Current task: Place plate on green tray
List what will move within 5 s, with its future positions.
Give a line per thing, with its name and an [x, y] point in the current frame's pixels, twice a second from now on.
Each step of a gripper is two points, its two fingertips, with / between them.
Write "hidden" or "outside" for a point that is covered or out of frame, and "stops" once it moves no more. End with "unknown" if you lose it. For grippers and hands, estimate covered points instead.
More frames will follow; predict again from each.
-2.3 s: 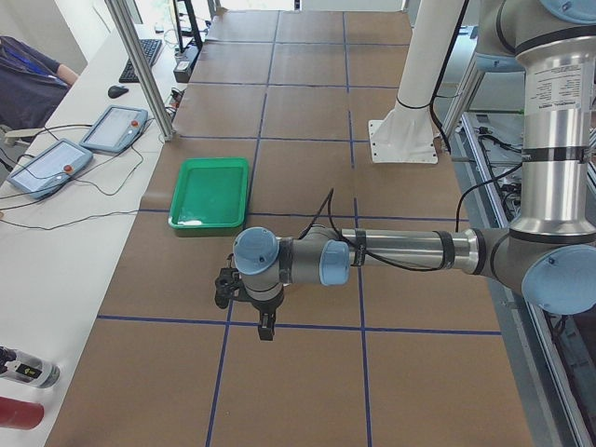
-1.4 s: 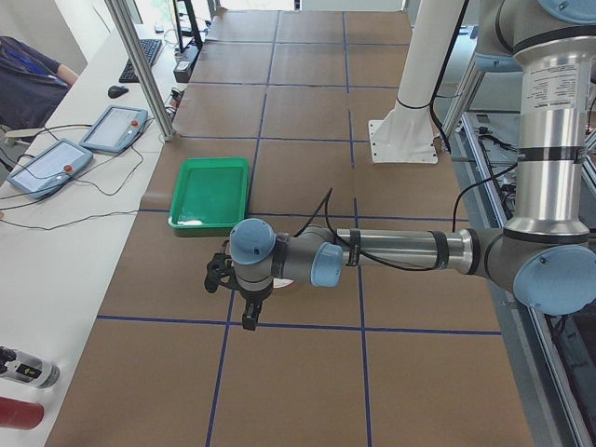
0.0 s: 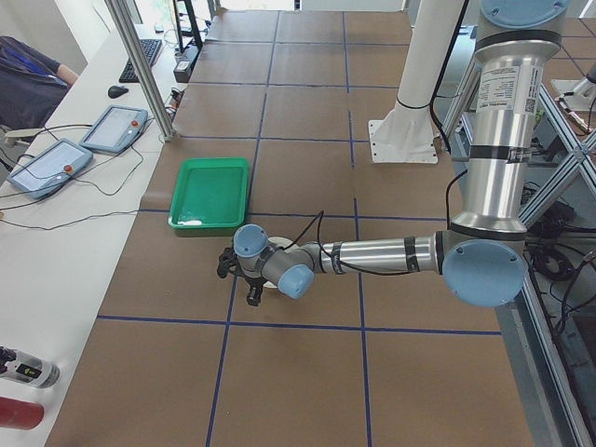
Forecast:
white plate with yellow utensil: [279, 262] [279, 262] [279, 262] [279, 262] [281, 259] [284, 253] [282, 239] [256, 211] [232, 199] [210, 186] [212, 190]
robot's left gripper: [257, 301]/[264, 279] [260, 298]/[266, 279] [263, 294]/[267, 282] [265, 293]/[269, 281] [268, 289]/[271, 281] [277, 279]/[278, 279] [277, 266]/[277, 266] [252, 237]/[252, 237] [228, 215]/[228, 214] [217, 203]/[217, 203] [218, 204]/[218, 203]

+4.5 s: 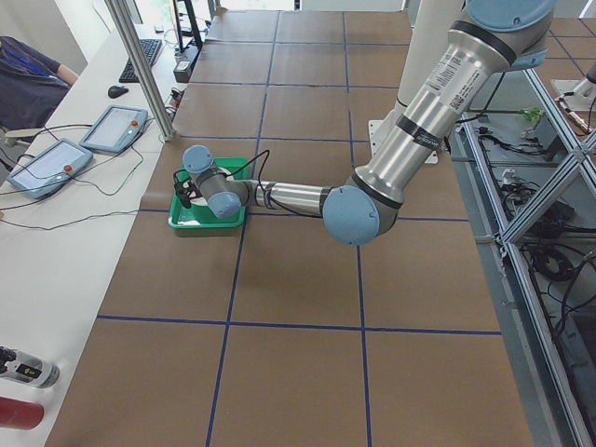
robot's left gripper: [217, 204]/[217, 203] [218, 204]/[217, 203] [228, 213]/[222, 199] [227, 207]/[219, 185] [229, 194]/[225, 170] [218, 199]/[224, 176] [207, 224]/[224, 204] [226, 271]/[242, 246] [261, 318]/[269, 285] [273, 324]/[277, 291] [277, 329]/[280, 296]

